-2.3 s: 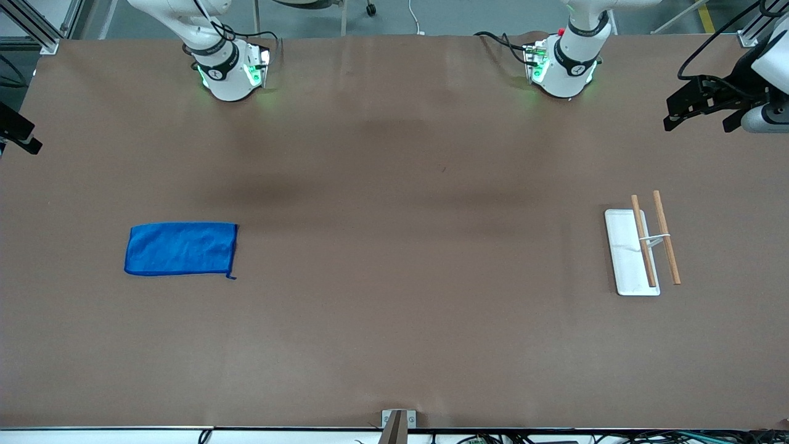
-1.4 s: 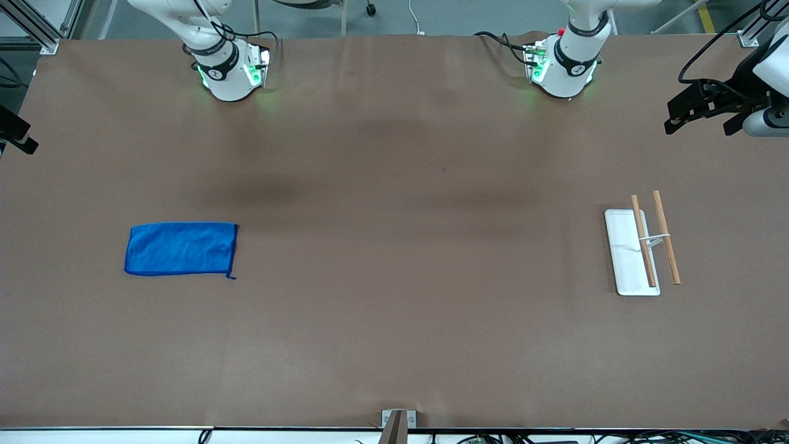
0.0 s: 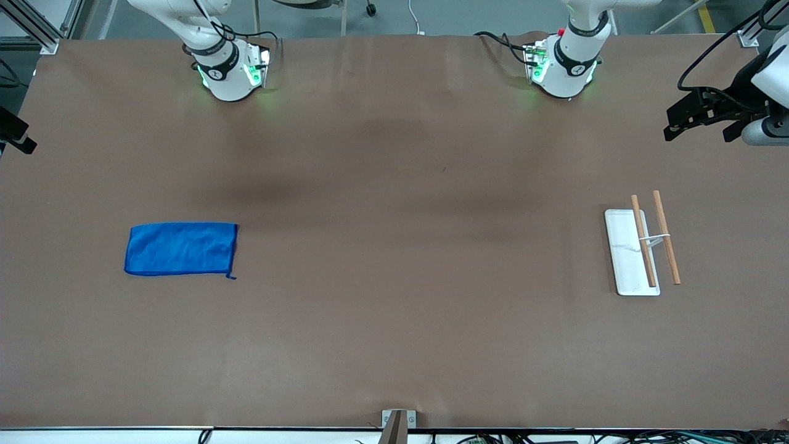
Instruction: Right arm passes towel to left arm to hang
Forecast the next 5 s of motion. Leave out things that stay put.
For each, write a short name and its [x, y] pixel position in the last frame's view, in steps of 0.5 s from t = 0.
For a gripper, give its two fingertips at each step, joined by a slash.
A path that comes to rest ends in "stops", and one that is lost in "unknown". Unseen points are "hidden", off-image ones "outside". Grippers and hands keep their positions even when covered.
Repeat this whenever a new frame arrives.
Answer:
blue towel: [181, 249] [181, 249] [181, 249] [181, 249] [181, 249] [181, 249] [181, 249] [182, 249] [189, 246] [198, 245] [245, 233]
robot's left gripper: [669, 136]/[723, 136] [668, 136]/[722, 136] [667, 136]/[721, 137] [667, 136]/[721, 137] [666, 137]/[720, 138] [665, 137]/[719, 138] [665, 139]/[719, 140] [664, 139]/[718, 140] [664, 139]/[718, 140] [664, 139]/[717, 141] [653, 138]/[704, 141]
robot's right gripper: outside/[32, 149] outside/[30, 149] outside/[29, 149] outside/[50, 144] [70, 193]/[112, 196] [131, 231]/[166, 233] [153, 247]/[184, 247] [164, 247]/[184, 248] [173, 241]/[178, 241] [163, 242]/[168, 242] [231, 232]/[235, 231]

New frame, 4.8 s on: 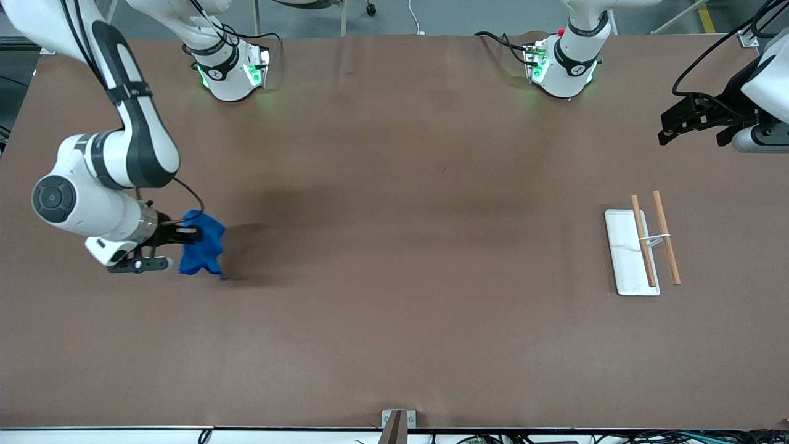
blue towel: [202, 244] [291, 220] [379, 177] [425, 147] [444, 128] [453, 123] [455, 121] [459, 123] [463, 126] [473, 152] [510, 184]
robot's left gripper: [663, 139]/[716, 141] [627, 133]/[673, 141] [574, 125]/[602, 143] [538, 130]/[548, 151] [517, 124]/[511, 147] [476, 127]/[469, 149] [471, 129]/[460, 151] [470, 143]/[466, 150] [472, 150]/[472, 151] [472, 149]/[472, 150] [500, 156]/[500, 157]
robot's right gripper: [190, 240]/[195, 240] [284, 217]/[288, 215] [377, 167]/[380, 165] [426, 134]/[429, 131] [441, 119]/[443, 116] [455, 113]/[458, 110] [458, 111]/[460, 108] [459, 110]/[461, 107] [459, 110]/[461, 107] [417, 154]/[433, 142] [298, 228]/[331, 223]

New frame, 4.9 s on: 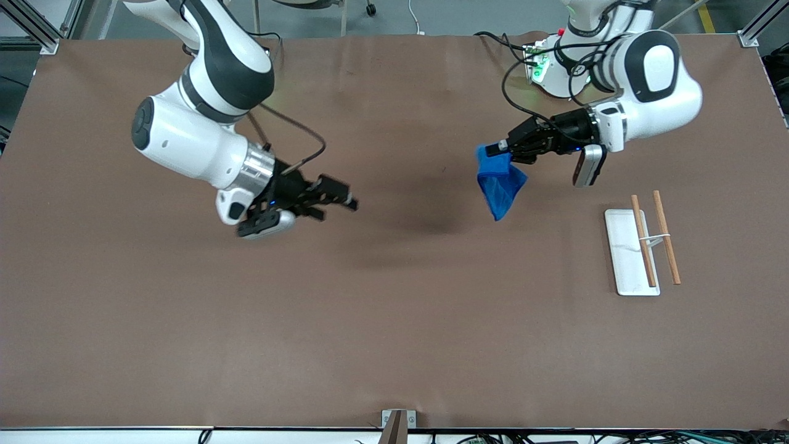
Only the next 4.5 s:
blue towel: [499, 183] [539, 188] [600, 212] [655, 234] [646, 232] [637, 231] stops
robot's left gripper: [487, 153]/[487, 153] [557, 172]/[557, 172] [644, 199]/[644, 199] [700, 222]/[700, 222] [720, 216]/[720, 216] [721, 223]/[734, 218] [720, 222]/[754, 218] [676, 180]/[721, 178] [696, 137]/[752, 137] [683, 130]/[741, 131]
robot's right gripper: [325, 216]/[355, 206] [195, 254]/[232, 257] [74, 218]/[117, 229] [9, 158]/[57, 169] outside/[43, 159] outside/[50, 164] stops

